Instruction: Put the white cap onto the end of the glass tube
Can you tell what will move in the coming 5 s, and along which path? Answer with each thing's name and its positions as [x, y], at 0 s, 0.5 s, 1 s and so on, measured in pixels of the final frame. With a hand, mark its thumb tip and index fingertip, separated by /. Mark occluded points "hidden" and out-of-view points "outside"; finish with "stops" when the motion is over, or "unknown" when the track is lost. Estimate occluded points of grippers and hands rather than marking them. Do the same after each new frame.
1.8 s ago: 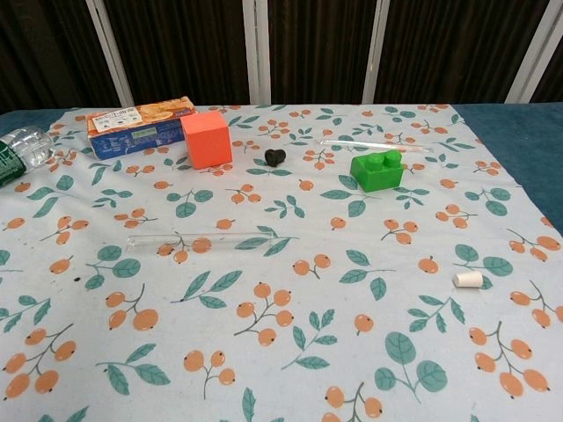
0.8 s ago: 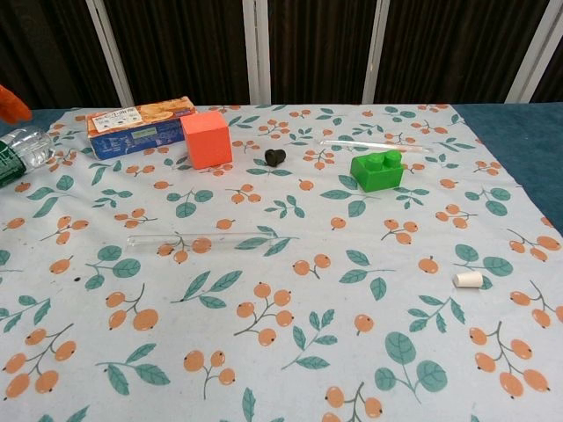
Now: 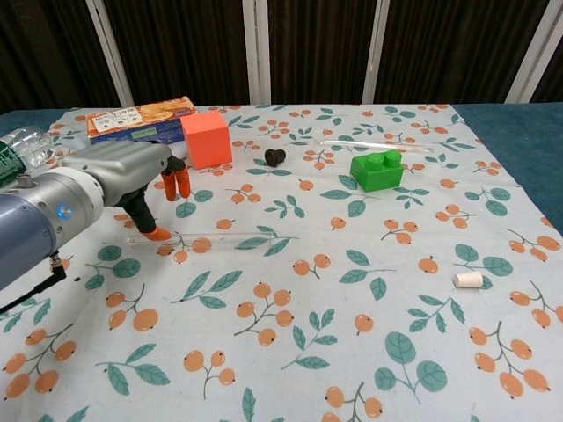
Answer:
clear glass test tube: [201, 241] [201, 241] [201, 241] [203, 246] [212, 230] [197, 190] [160, 153] [124, 125] [119, 120] [115, 118] [112, 121]
left robot hand: [170, 236]/[186, 196] [186, 258]/[199, 221] [191, 258]/[199, 233] [197, 259]/[200, 240] [207, 241]/[208, 222] [190, 203]/[191, 183] [154, 168]/[152, 148] [119, 140]/[116, 119] [113, 136]/[111, 115] [110, 134]/[107, 112] [108, 136]/[105, 115]
right robot hand: outside outside outside outside outside outside outside [560, 268]/[531, 228] [526, 288]/[497, 249] [497, 295]/[476, 260] [484, 291]/[470, 264]

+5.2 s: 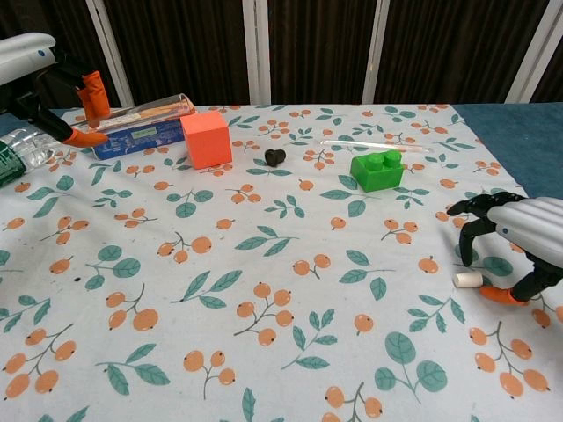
clear glass test tube: [112, 122] [114, 125] [150, 115] [222, 129] [266, 138] [288, 120] [299, 122] [312, 124] [314, 130] [318, 134] [322, 135]
white cap: [468, 280] [467, 281] [472, 219] [482, 105] [479, 56] [466, 52] [445, 33] [434, 55] [415, 59] [403, 69] [402, 75]
left robot hand: [107, 138]/[105, 117] [109, 140]/[107, 120] [144, 131]/[142, 112] [218, 144]/[215, 126] [262, 151]/[259, 134] [283, 136]/[276, 120] [295, 138]/[288, 123] [309, 140]/[300, 125] [311, 148]/[302, 133] [318, 150]/[308, 136] [320, 152]/[311, 138]
right robot hand: [480, 290]/[467, 265] [474, 292]/[472, 272] [480, 229]/[478, 209] [488, 117]/[487, 95] [486, 68]/[485, 46] [472, 63]/[472, 40] [452, 44]/[449, 22] [442, 64]/[437, 44] [423, 68]/[418, 47] [411, 77]/[406, 58] [409, 83]/[404, 63]

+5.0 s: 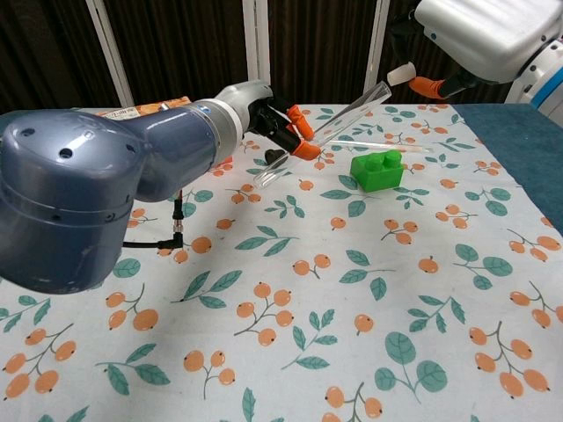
clear glass test tube: [322, 135] [318, 135] [320, 138] [323, 141] [327, 142] [332, 142] [334, 143] [335, 144] [327, 145] [303, 165] [292, 192]
white cap: [402, 75] [403, 76] [398, 84] [395, 85] [396, 88] [395, 89] [394, 91] [395, 91] [391, 107] [372, 169] [361, 201]
left robot hand: [320, 152]/[311, 138] [318, 152]/[308, 139] [319, 154]/[310, 141] [322, 156]/[312, 143] [327, 159]/[317, 146] [331, 160]/[321, 147] [333, 161]/[323, 147] [334, 162]/[325, 148] [328, 160]/[318, 148] [311, 173]/[302, 159] [296, 199]/[290, 184]
right robot hand: [409, 83]/[404, 63] [411, 84]/[406, 64] [406, 93]/[400, 73] [403, 93]/[397, 75] [404, 96]/[397, 76] [403, 96]/[395, 78] [402, 97]/[393, 79] [404, 95]/[389, 72] [413, 91]/[371, 41] [428, 89]/[377, 20] [445, 83]/[397, 11]

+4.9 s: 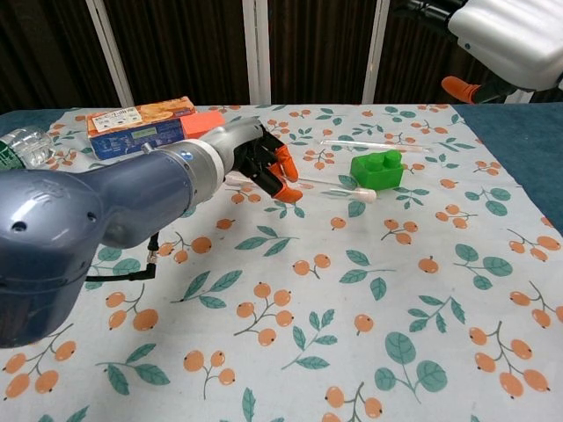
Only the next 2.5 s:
clear glass test tube: [296, 187] [278, 210] [261, 235] [252, 251] stops
white cap: [365, 195] [344, 227] [325, 256] [318, 271] stops
left robot hand: [302, 195]/[295, 180] [272, 216]/[272, 201] [245, 226]/[250, 200] [210, 198]/[219, 147] [57, 182]/[86, 88] outside
right robot hand: [442, 83]/[395, 11] [453, 82]/[407, 8] [465, 85]/[421, 8] [495, 97]/[469, 6] outside outside

